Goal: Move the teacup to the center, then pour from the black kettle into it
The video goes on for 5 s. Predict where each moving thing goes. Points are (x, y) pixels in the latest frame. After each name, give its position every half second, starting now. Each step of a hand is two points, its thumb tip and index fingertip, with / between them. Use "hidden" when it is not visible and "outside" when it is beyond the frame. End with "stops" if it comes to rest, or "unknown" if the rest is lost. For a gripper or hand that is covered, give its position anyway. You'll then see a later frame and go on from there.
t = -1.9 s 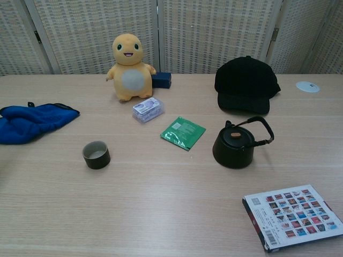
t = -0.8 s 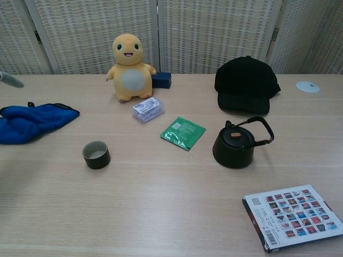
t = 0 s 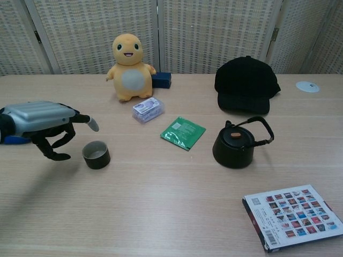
small dark teacup: (96, 155) (96, 155) (96, 155) (100, 149) (131, 140) (154, 145) (163, 150) stops
left robot hand: (69, 157)/(97, 130) (82, 161)/(108, 136) (85, 164)/(107, 145) (91, 158)/(112, 140) (122, 148)/(143, 132) (147, 152)/(166, 135) (155, 157)/(174, 142) (154, 156)/(181, 132) (139, 134)/(164, 103) (58, 111)/(84, 73) outside

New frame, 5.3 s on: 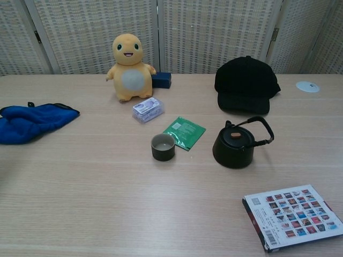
black kettle: (236, 145) (236, 145) (236, 145) (233, 143) (226, 139) (222, 135) (222, 135) (220, 136) (213, 140) stops
right robot hand: outside (329, 145)/(299, 92) (299, 147)/(261, 97) (269, 142)/(237, 97) (256, 131)/(229, 89) (254, 119)/(233, 81) (255, 119)/(238, 84) (244, 127)/(228, 95) (234, 125)/(213, 89) (228, 135)/(197, 91) (216, 154)/(177, 104)

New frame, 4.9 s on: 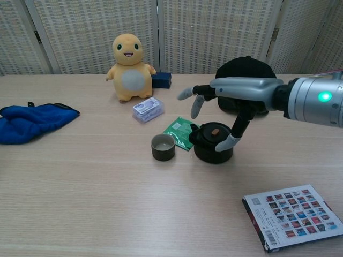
black kettle: (212, 142) (213, 142) (234, 140) (249, 138) (249, 138) (249, 138) (249, 138) (249, 138) (248, 139) (250, 139) (251, 141)
right robot hand: (217, 149)/(179, 98) (214, 165)/(173, 119) (242, 168)/(199, 123) (268, 160)/(226, 113) (280, 147)/(247, 112) (279, 156)/(252, 130) (277, 158)/(255, 138) (267, 158)/(261, 139) (264, 160)/(264, 141) (261, 163)/(263, 144) (266, 171)/(262, 149)

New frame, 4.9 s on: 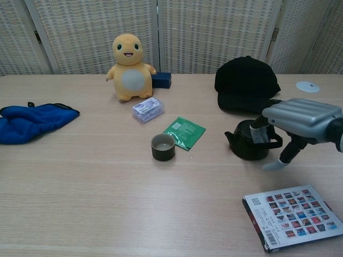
black kettle: (251, 140) (252, 143) (254, 146) (257, 152) (259, 158) (260, 158) (264, 156) (274, 157) (271, 153) (268, 147) (247, 134)
right robot hand: (264, 168)/(261, 146) (273, 178)/(265, 155) (277, 185)/(269, 162) (278, 188)/(278, 166) (274, 183)/(285, 161) (264, 166)/(281, 144) (255, 148)/(279, 127) (258, 143)/(284, 121) (257, 139)/(285, 121) (250, 127)/(275, 115) (228, 117)/(249, 106)

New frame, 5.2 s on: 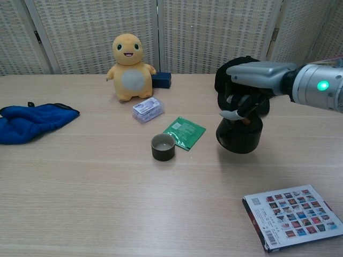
black kettle: (240, 130) (225, 125) (210, 116) (195, 112) (190, 110) (186, 110) (182, 110) (182, 108) (182, 107) (181, 105) (179, 104)
right robot hand: (221, 114)/(241, 103) (202, 110)/(218, 98) (184, 105)/(198, 93) (168, 107)/(181, 95) (162, 108)/(174, 97) (157, 111)/(168, 100) (153, 114)/(163, 102) (153, 114)/(162, 103) stops

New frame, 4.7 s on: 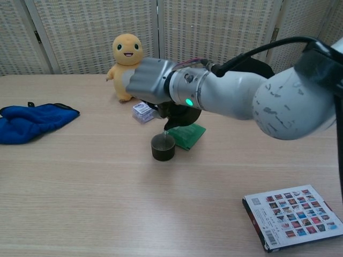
black kettle: (180, 105) (179, 104) (179, 105) (180, 107) (188, 107) (217, 113) (237, 121) (244, 128) (250, 134) (251, 137) (251, 137)
right robot hand: (153, 114)/(161, 102) (151, 114)/(159, 103) (151, 114)/(159, 103) (151, 113)/(160, 101) (159, 101)/(169, 89) (192, 97)/(204, 85) (221, 110)/(235, 93) (239, 126)/(251, 103) (245, 134)/(254, 110) (248, 139)/(253, 117) (252, 135)/(248, 115)

